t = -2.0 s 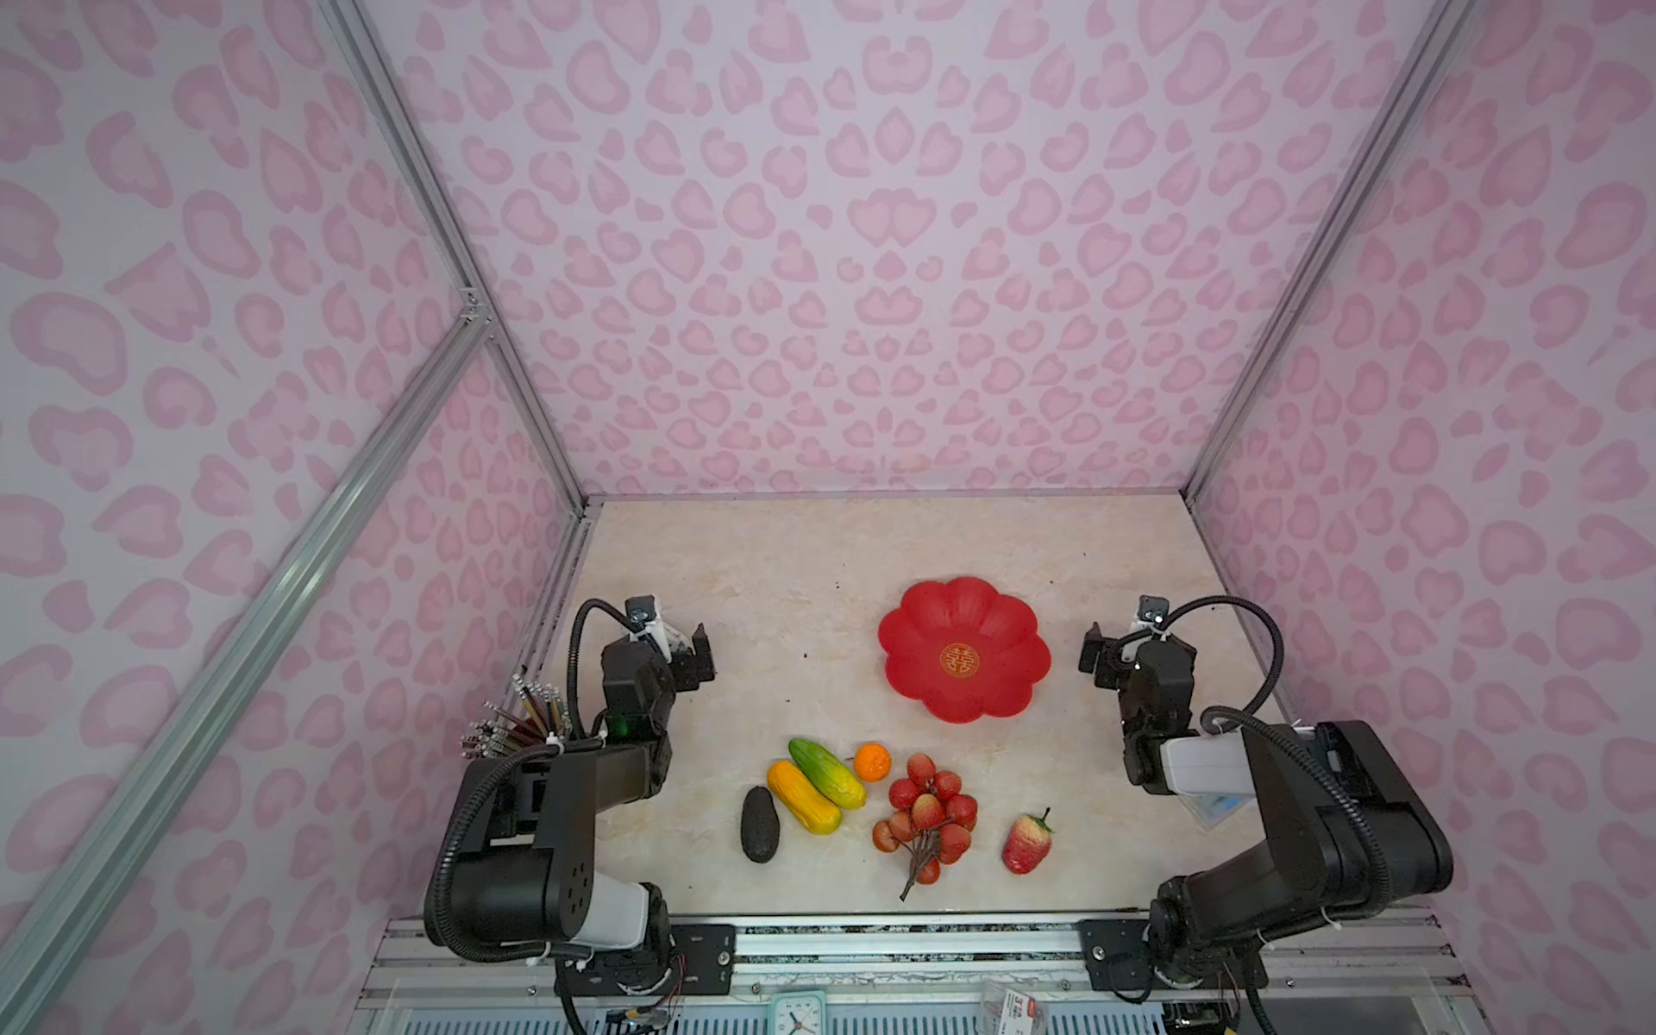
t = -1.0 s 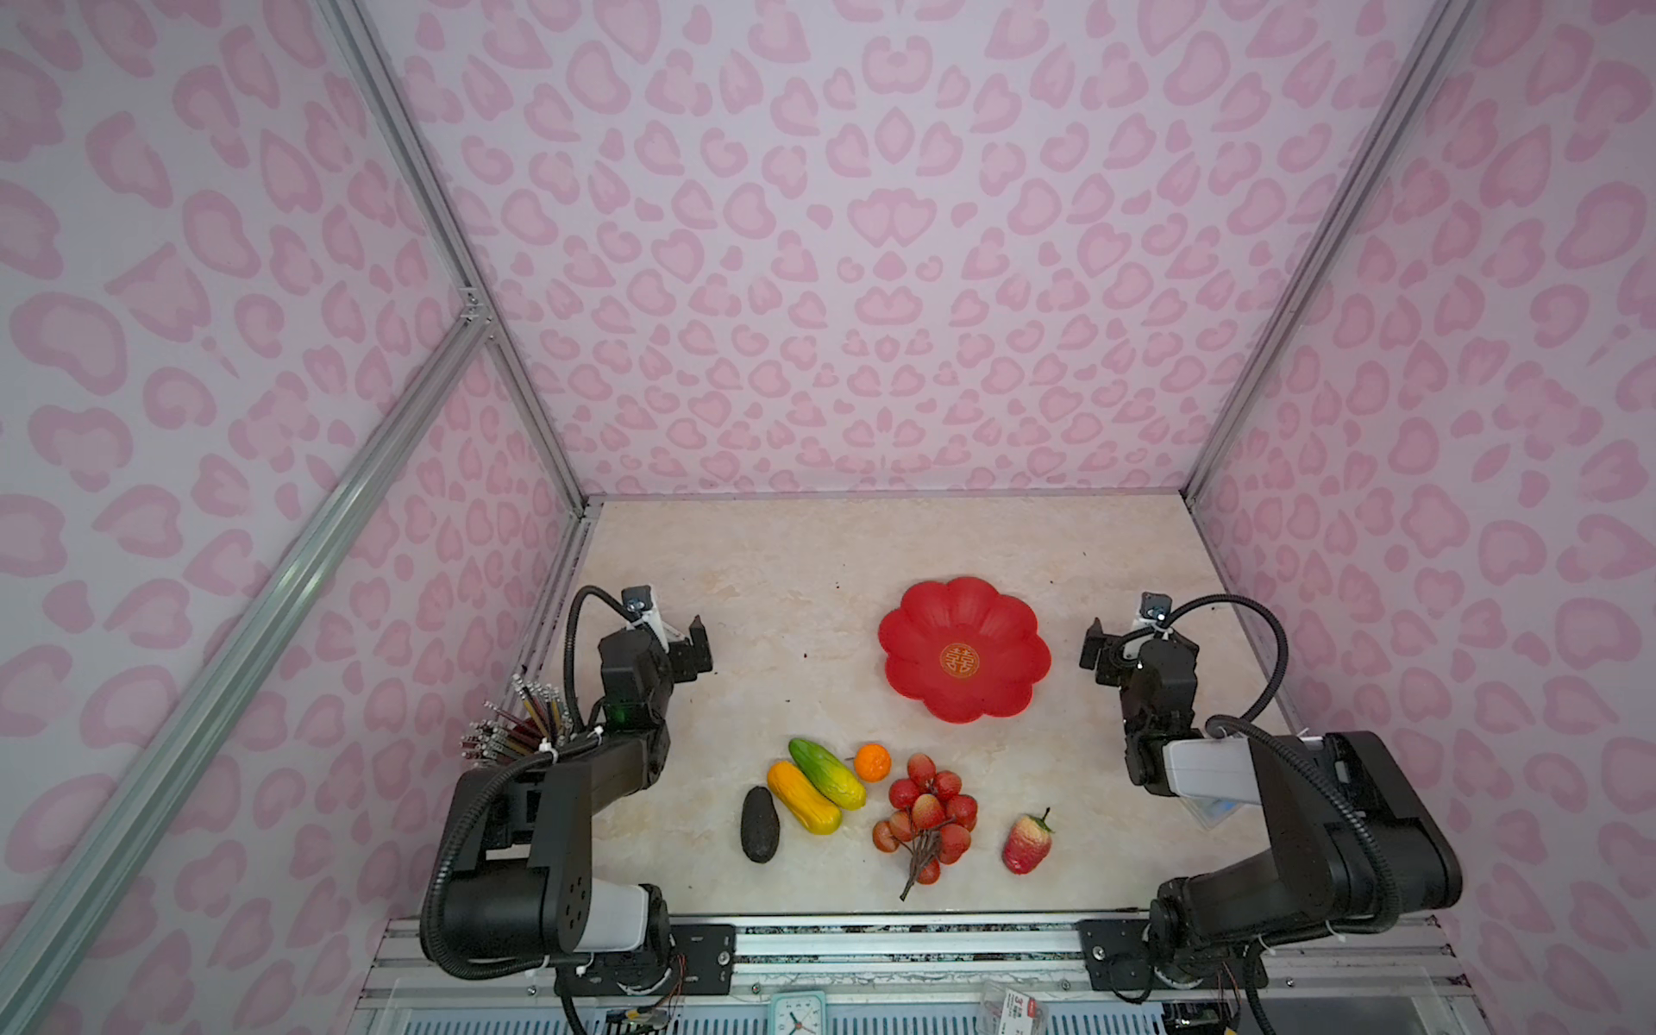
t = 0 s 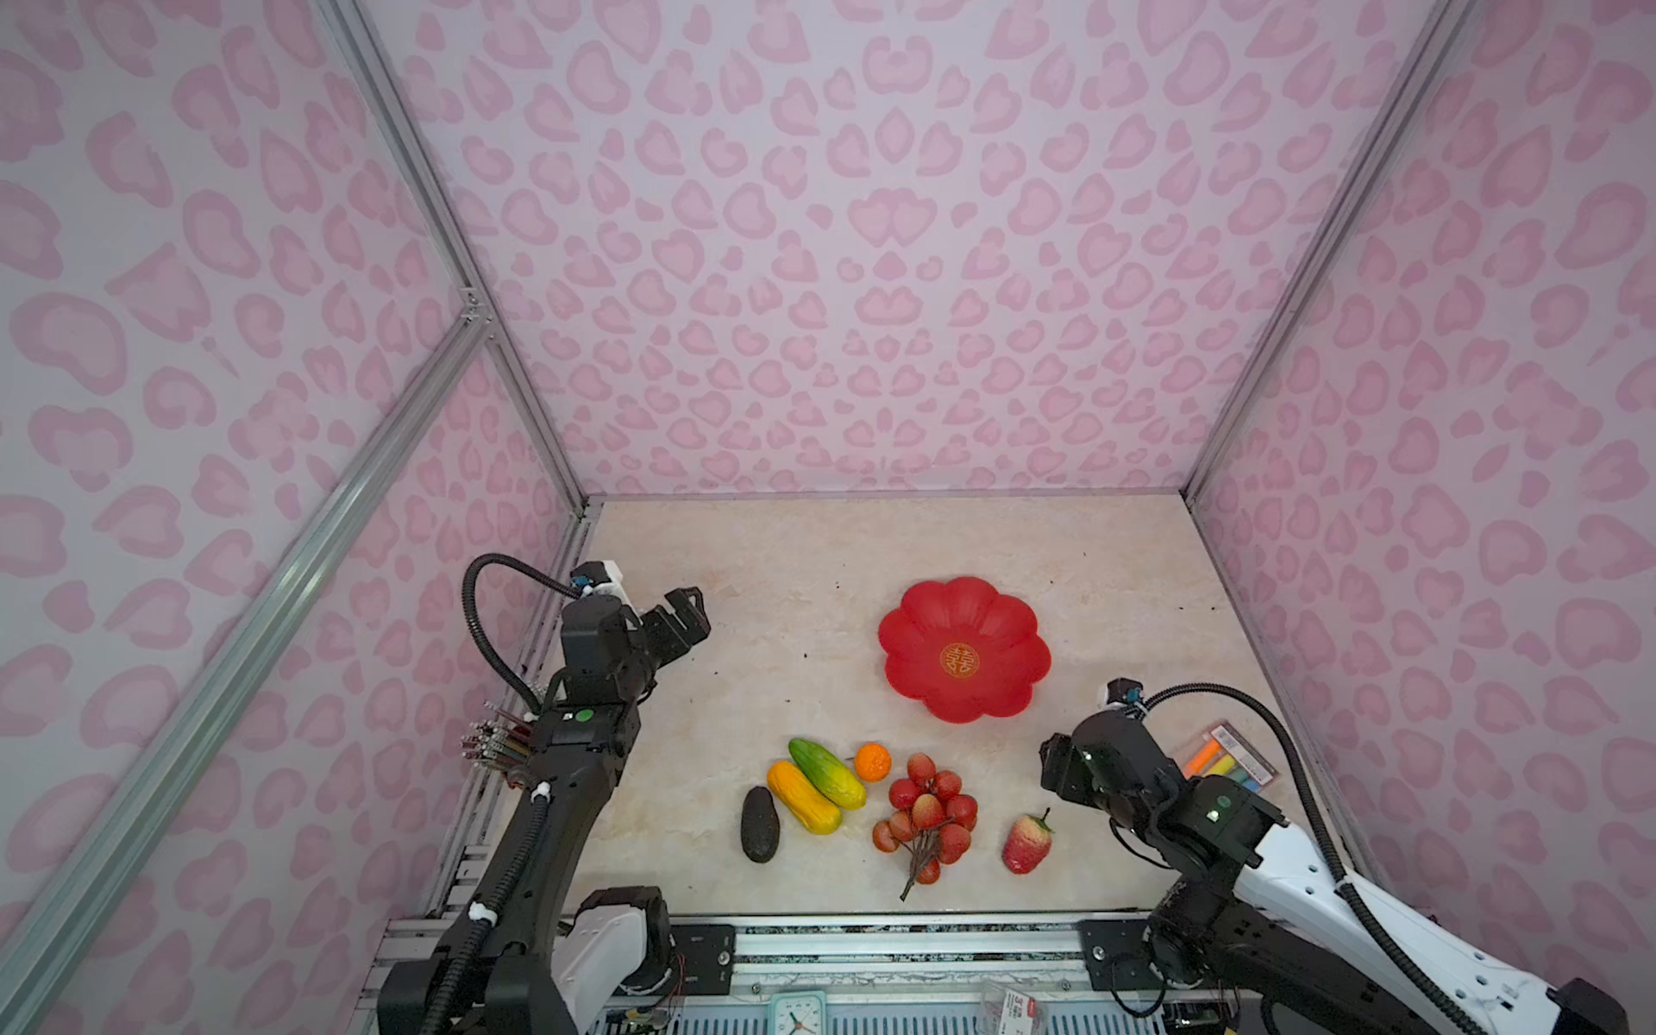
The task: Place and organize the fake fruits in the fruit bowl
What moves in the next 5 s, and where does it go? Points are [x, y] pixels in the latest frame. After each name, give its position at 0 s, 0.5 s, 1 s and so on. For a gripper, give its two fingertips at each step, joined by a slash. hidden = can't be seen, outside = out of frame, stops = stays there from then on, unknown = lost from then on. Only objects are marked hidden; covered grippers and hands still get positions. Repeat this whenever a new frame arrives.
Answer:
red-yellow strawberry: [1027, 841] [1027, 841] [1027, 841] hidden hidden [978, 670] stops
dark avocado: [758, 823] [758, 823] [758, 823] [758, 823] [758, 823] [758, 823] [758, 823] [762, 802] [787, 735] [903, 637] [935, 651]
robot's left gripper: [644, 623]/[698, 592] [649, 633]/[702, 602] [657, 660]/[707, 628] [694, 712]/[740, 685] [721, 774]/[768, 750] [727, 796]/[773, 775] [732, 813]/[772, 797] [741, 811]/[765, 802] [767, 705]/[792, 700] [898, 619]/[923, 623] [928, 637]/[958, 642]
robot's right gripper: [1043, 748]/[1097, 763] [1009, 811]/[1061, 824] [1015, 819]/[1042, 828] [1046, 695]/[1074, 706] [976, 631]/[1003, 633] [962, 655]/[990, 656] [964, 608]/[1010, 615] [1011, 599]/[1060, 612] [1030, 611]/[1082, 628] [1064, 644]/[1128, 667] [1095, 660]/[1157, 688]

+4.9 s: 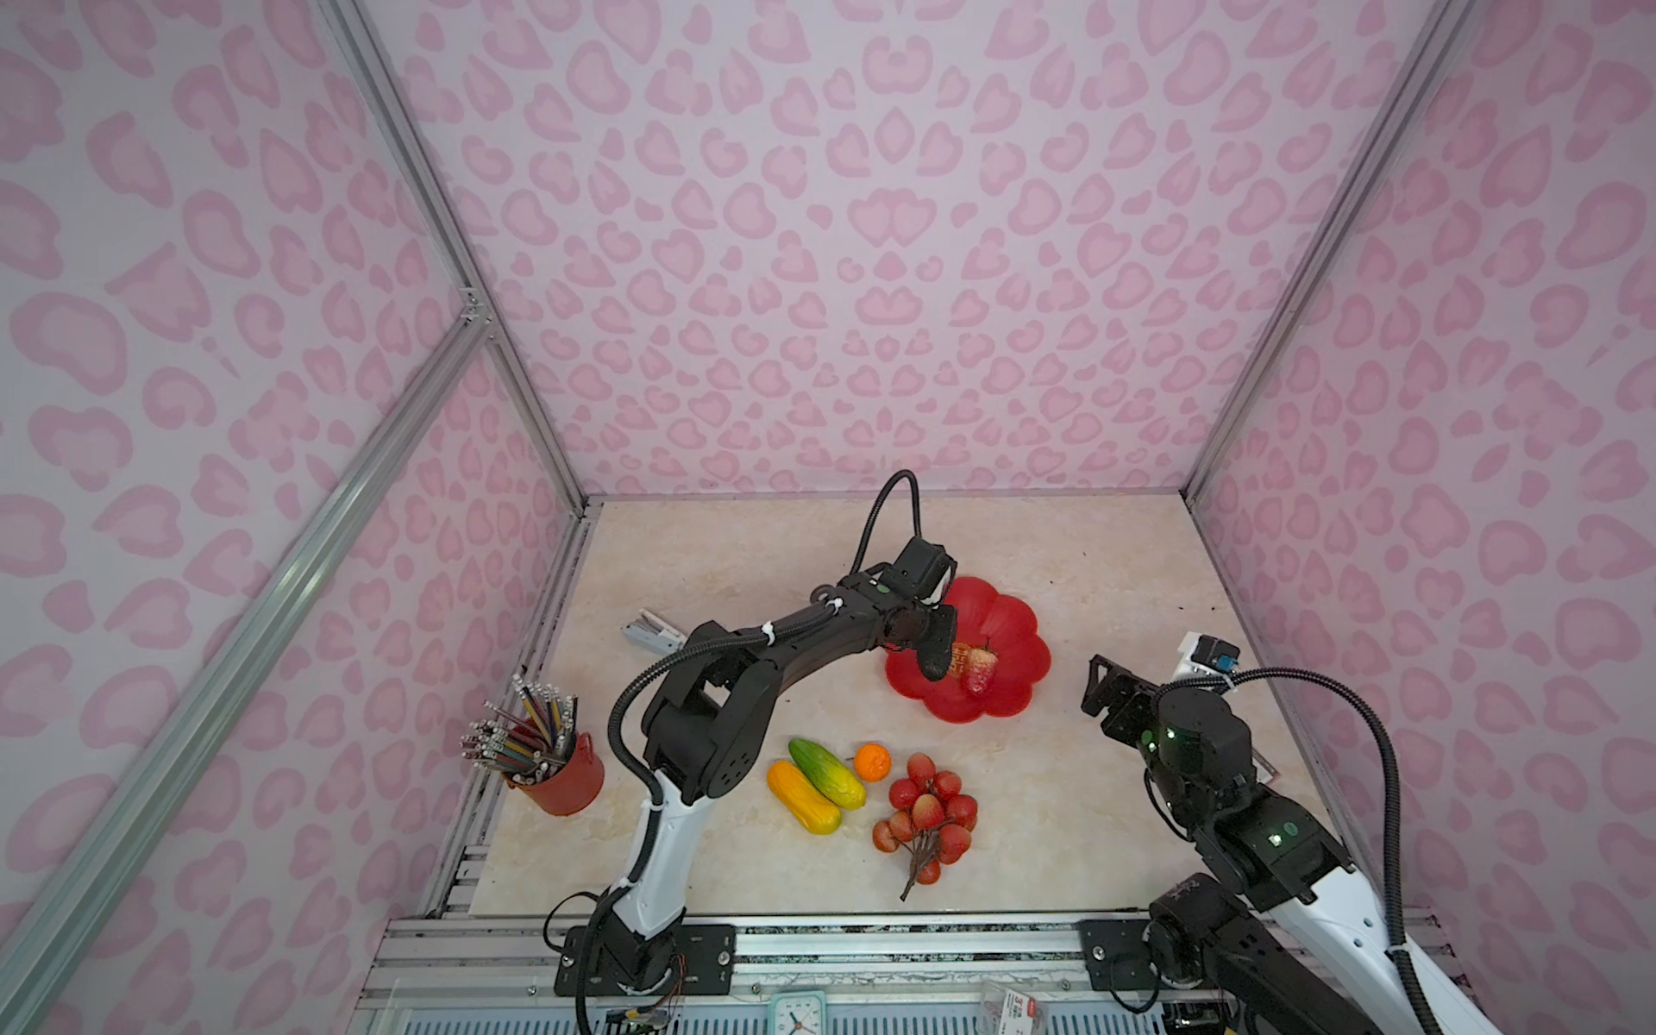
green-yellow papaya: [828, 771] [828, 771] [828, 771] [823, 773] [833, 773] [843, 720] [985, 630] [1006, 654] stops
long yellow-orange fruit: [802, 797] [802, 797] [802, 797] [801, 799] [800, 800] [800, 800] [800, 800] [800, 800] [800, 800] [807, 793] [844, 703]
robot's left gripper: [930, 631]/[956, 635] [924, 628]/[964, 635] [776, 601]/[834, 598] [696, 746]/[749, 724] [701, 785]/[751, 760] [713, 797]/[761, 773] [736, 810]/[784, 789] [756, 808]/[802, 789] [759, 810]/[806, 790] [784, 796]/[809, 785] [829, 689]/[854, 688]
robot's right gripper: [1094, 659]/[1156, 687] [1087, 656]/[1147, 680] [963, 664]/[1019, 659] [818, 740]/[858, 714] [799, 759]/[832, 738] [814, 690]/[833, 682] [973, 595]/[994, 594] [1004, 623]/[1024, 626] [993, 606]/[1034, 615] [1014, 598]/[1064, 609] [1033, 620]/[1084, 634]

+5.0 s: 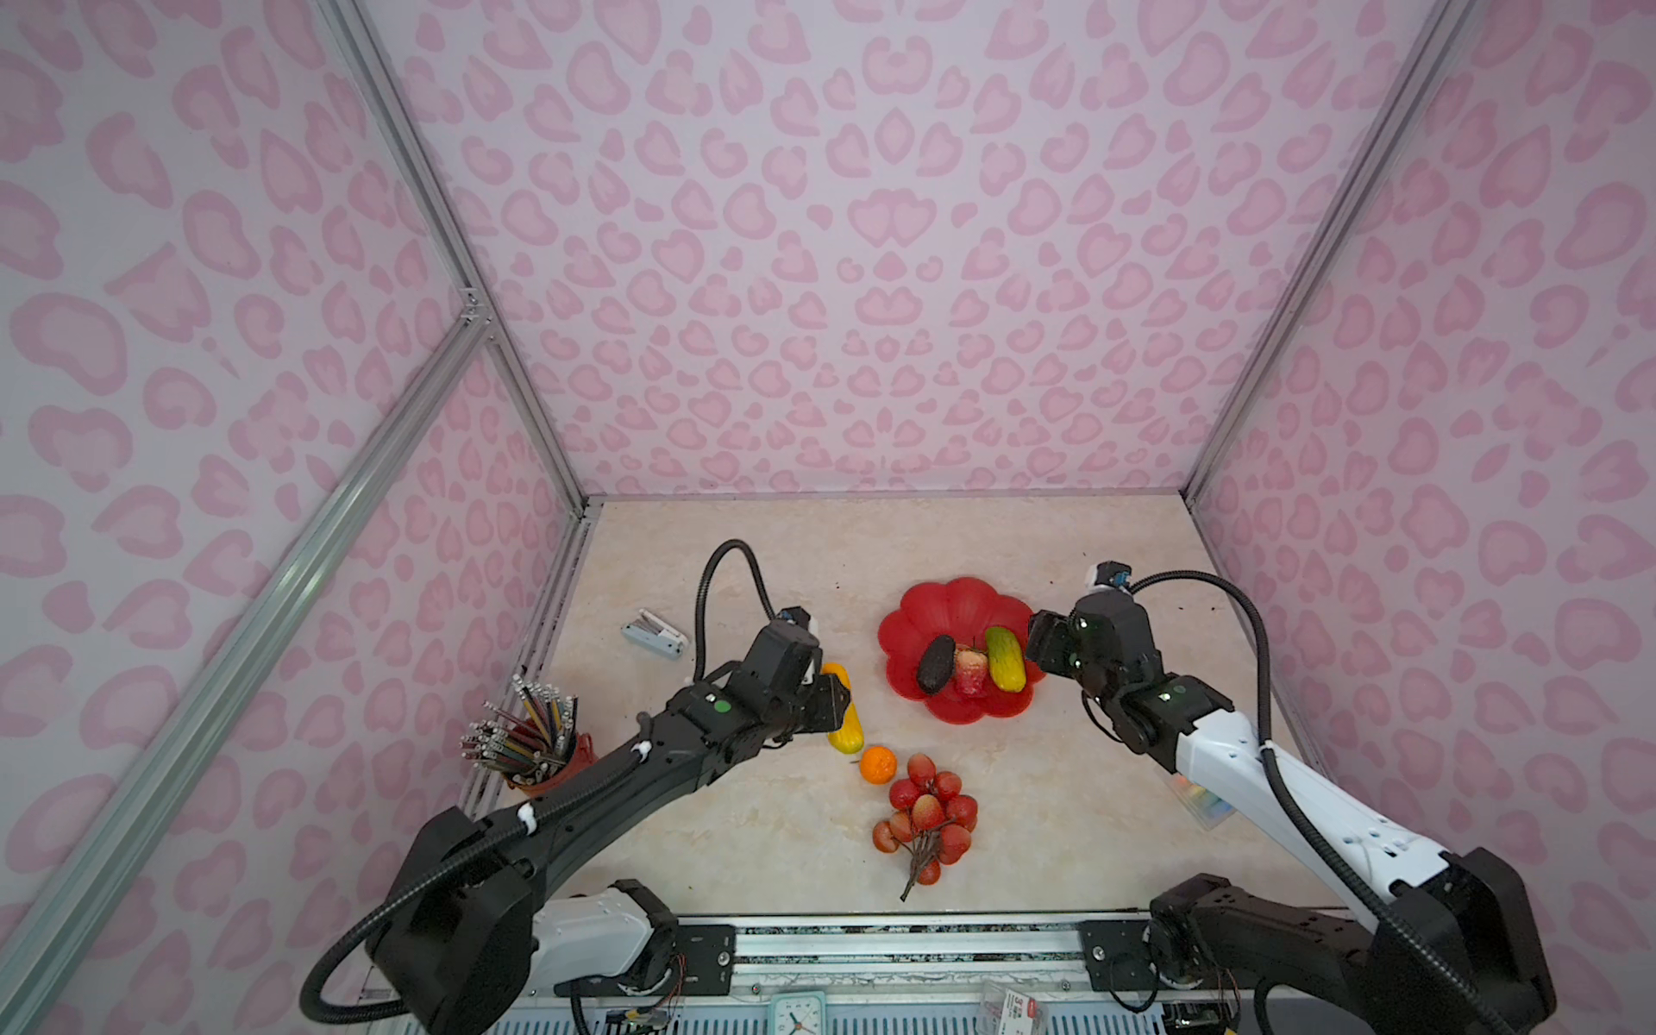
long yellow-orange fruit: [841, 706] [885, 653] [910, 639] [915, 642] [916, 642] [916, 642] [916, 642] hidden [916, 642] stops
small orange: [877, 763] [877, 763] [877, 763] [877, 763] [877, 763] [877, 763] hidden hidden hidden [973, 618] [960, 620]
robot's left gripper: [824, 698]/[849, 696] [887, 617]/[911, 624] [902, 620]/[929, 630] [886, 569]/[933, 582] [730, 620]/[791, 602] [662, 672]/[721, 643] [662, 683]/[721, 653] [669, 685]/[730, 657] [721, 702]/[775, 687] [794, 748]/[839, 754] [835, 784]/[878, 802]
robot's right gripper: [1031, 619]/[1081, 633] [1073, 646]/[1139, 667] [1094, 661]/[1161, 685] [1073, 657]/[1134, 674] [935, 686]/[989, 673] [844, 749]/[885, 727] [852, 762]/[880, 747] [862, 682]/[883, 675] [969, 602]/[991, 603] [960, 595]/[987, 596] [963, 583]/[1006, 587]

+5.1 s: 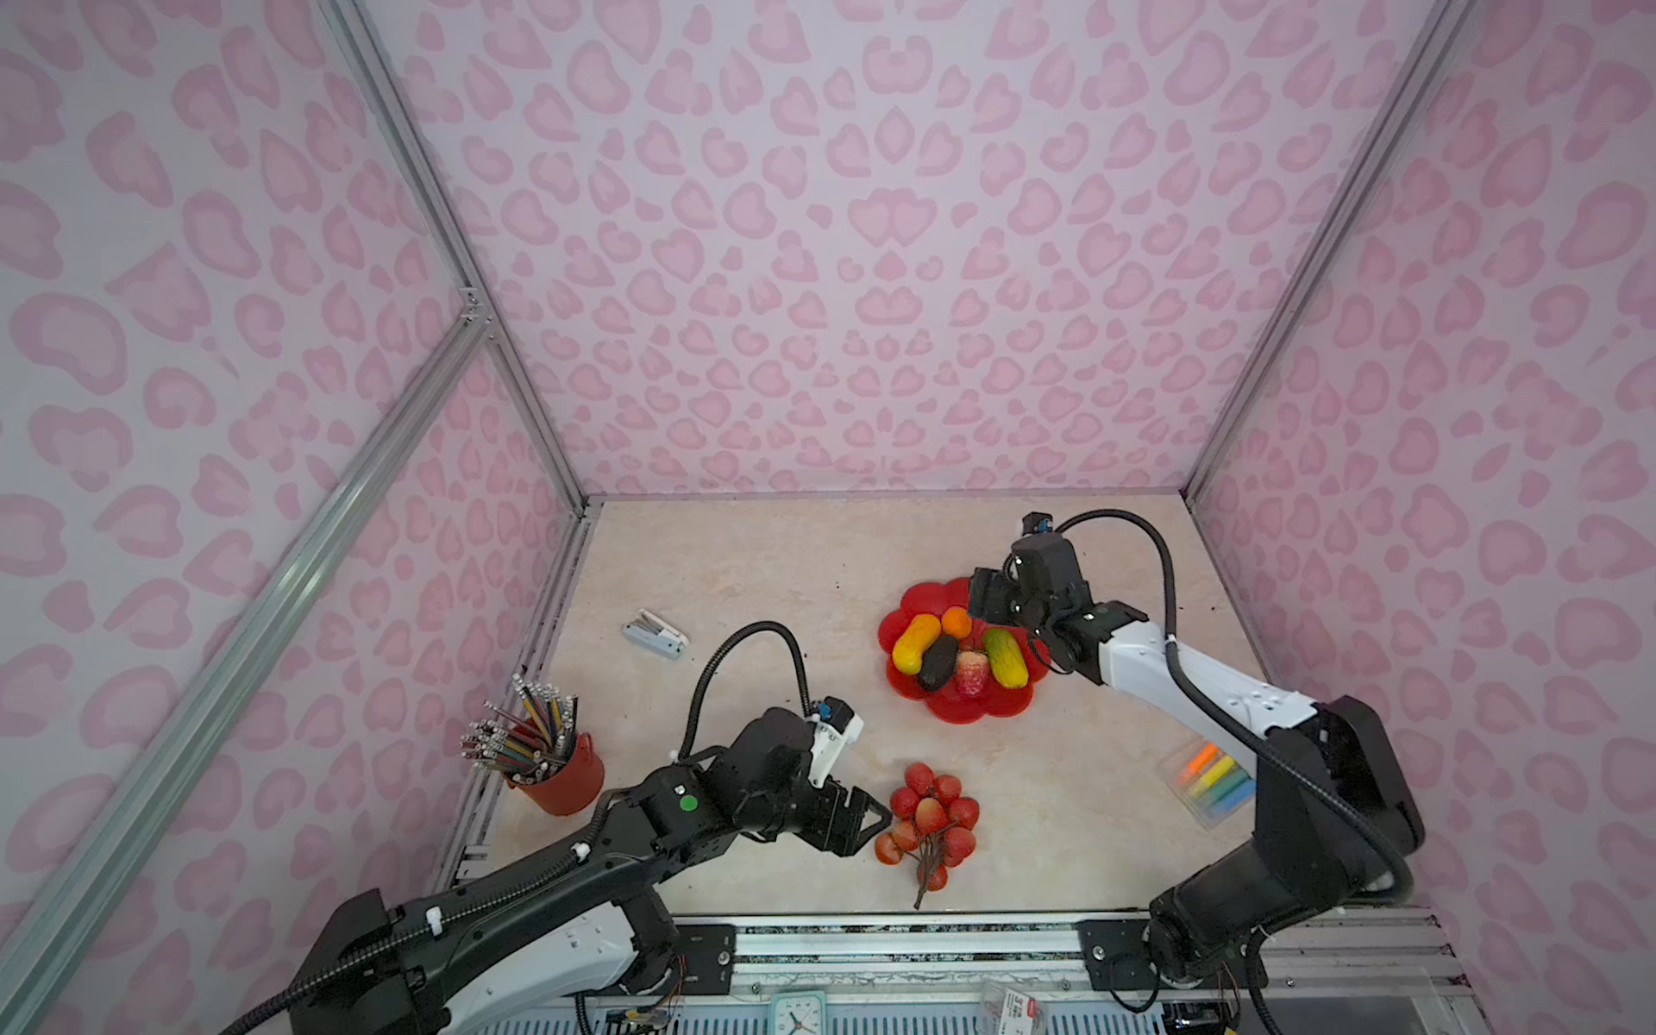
bunch of red lychees: [926, 825] [926, 825] [934, 828] [963, 836] [956, 774] [968, 693] [976, 627] stops
robot's left gripper: [848, 798]/[890, 820] [885, 868]/[922, 899] [910, 884]/[944, 907] [933, 887]/[935, 889] [930, 801]/[934, 803] [955, 656]/[959, 658] [953, 661]/[956, 663] [930, 641]/[987, 671] [852, 593]/[919, 624] [629, 668]/[701, 657] [621, 648]/[688, 634]
robot's right gripper: [970, 582]/[1024, 589] [1007, 611]/[1066, 623] [1041, 628]/[1101, 645] [1071, 640]/[1132, 663] [1074, 640]/[1135, 663] [1089, 640]/[1154, 663] [1089, 650]/[1156, 673] [1092, 647]/[1160, 669] [1099, 625]/[1170, 646] [1102, 653]/[1175, 664] [1103, 644]/[1172, 656]

